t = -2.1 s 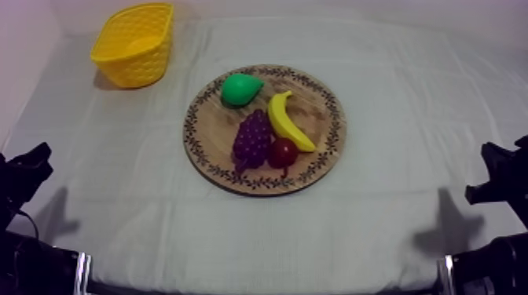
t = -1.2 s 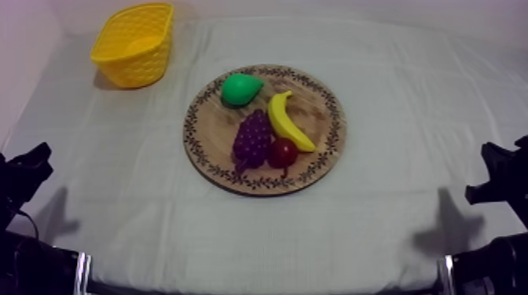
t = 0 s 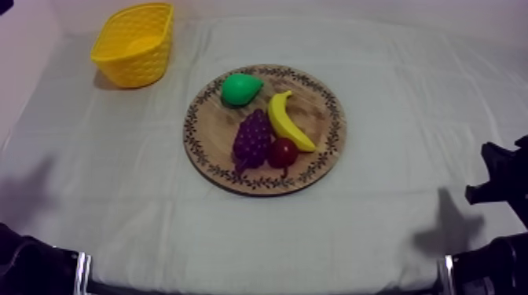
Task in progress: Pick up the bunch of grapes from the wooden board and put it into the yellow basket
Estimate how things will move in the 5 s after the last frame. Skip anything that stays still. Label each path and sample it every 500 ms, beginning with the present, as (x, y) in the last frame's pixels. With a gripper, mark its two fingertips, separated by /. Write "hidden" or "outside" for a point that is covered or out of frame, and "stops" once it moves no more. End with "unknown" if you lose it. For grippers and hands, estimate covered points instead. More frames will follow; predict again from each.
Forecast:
robot's left gripper: (14, 12)/(14, 12) outside outside (180, 18)/(180, 18) (207, 69)/(207, 69) (213, 83)/(213, 83) (224, 80)/(224, 80) (227, 94)/(232, 94) (200, 98)/(249, 101) (198, 112)/(255, 117) (216, 131)/(270, 139)

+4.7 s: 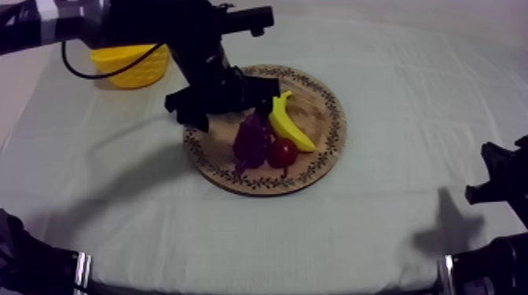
purple grape bunch: (252, 140) (252, 140) (252, 140) (252, 140) (251, 140) (226, 115) (167, 82) (92, 69) (77, 34) (105, 7) (125, 21)
red toy cherry: (282, 154) (282, 154) (287, 155) (287, 155) (284, 154) (273, 152) (267, 152) (280, 153) (273, 152) (266, 152) (274, 155)
robot's left gripper: (202, 122)/(259, 128) (217, 135)/(270, 144) (219, 139)/(271, 150) (224, 140)/(269, 150) (228, 140)/(265, 149) (210, 121)/(251, 127) (142, 80)/(184, 77) (73, 78)/(109, 71) (61, 42)/(95, 34) (88, 15)/(120, 7) (113, 31)/(141, 25)

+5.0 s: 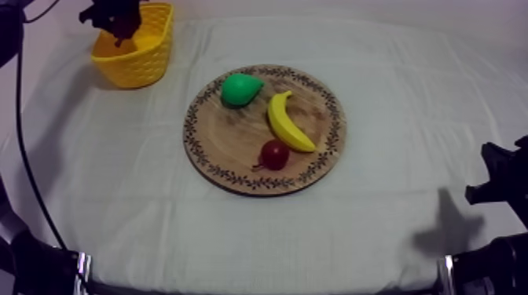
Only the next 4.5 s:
purple grape bunch: (125, 21) (127, 25) (135, 49) stops
robot's left gripper: (113, 31)/(141, 25) (117, 34)/(146, 29) (114, 31)/(145, 24) (117, 28)/(137, 24) (110, 37)/(111, 36) (69, 85)/(70, 85) (60, 126)/(60, 126) (54, 149)/(54, 149) (53, 151)/(53, 151) (50, 144)/(50, 144)

